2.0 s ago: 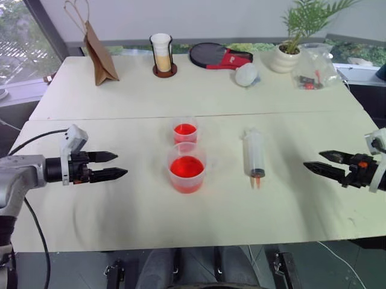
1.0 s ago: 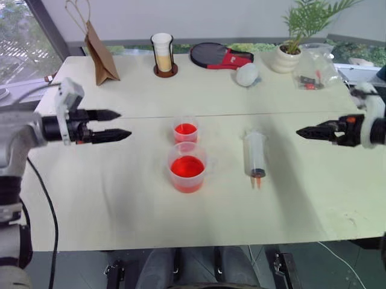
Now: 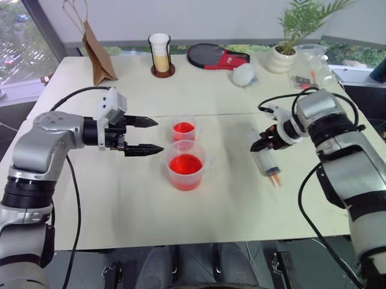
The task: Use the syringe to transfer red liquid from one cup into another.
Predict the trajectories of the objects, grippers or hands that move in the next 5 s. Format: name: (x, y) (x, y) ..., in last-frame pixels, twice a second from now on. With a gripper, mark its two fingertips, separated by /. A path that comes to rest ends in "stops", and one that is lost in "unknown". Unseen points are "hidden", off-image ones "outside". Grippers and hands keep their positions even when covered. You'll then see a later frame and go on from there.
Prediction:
clear plastic syringe: (265, 155) (233, 106) (203, 93) (189, 129) (186, 134) (185, 138) (186, 134) (186, 131) (186, 130) (194, 86) (191, 70)
left gripper: (164, 149)/(159, 123) (162, 126)/(156, 101) (161, 106)/(155, 81) (171, 108)/(169, 76) (176, 108)/(173, 75) (183, 113)/(186, 105) (188, 106)/(192, 101) (188, 99)/(192, 95) (175, 108)/(174, 83) (162, 95)/(155, 77) (159, 76)/(148, 61)
right gripper: (250, 151)/(261, 136) (220, 106)/(233, 94) (189, 99)/(208, 85) (178, 134)/(194, 119) (174, 138)/(190, 125) (174, 143)/(189, 130) (175, 138)/(191, 125) (176, 140)/(192, 127) (175, 141)/(192, 128) (181, 92)/(199, 82) (179, 72)/(197, 65)

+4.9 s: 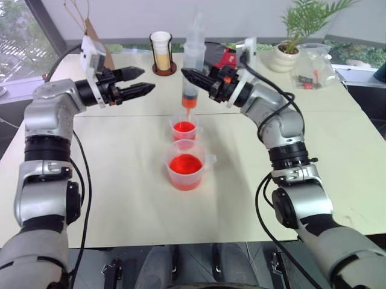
clear plastic syringe: (192, 67) (185, 80) (182, 88) (181, 88) (180, 88) (180, 87) (176, 80) (180, 68) (238, 89) (267, 141) (259, 147)
left gripper: (156, 85)/(145, 71) (171, 38)/(159, 19) (181, 45)/(175, 26) (179, 46)/(175, 35) (178, 48)/(176, 44) (178, 52)/(177, 48) (178, 42)/(168, 30) (158, 59)/(147, 45) (162, 106)/(154, 86) (179, 151)/(173, 126) (180, 143)/(173, 119)
right gripper: (180, 69)/(198, 63) (174, 84)/(190, 74) (171, 94)/(186, 84) (170, 92)/(185, 83) (169, 90)/(185, 81) (169, 88)/(185, 78) (164, 79)/(181, 69) (168, 69)/(186, 59) (228, 84)/(244, 79) (258, 131)/(273, 132) (260, 130)/(279, 136)

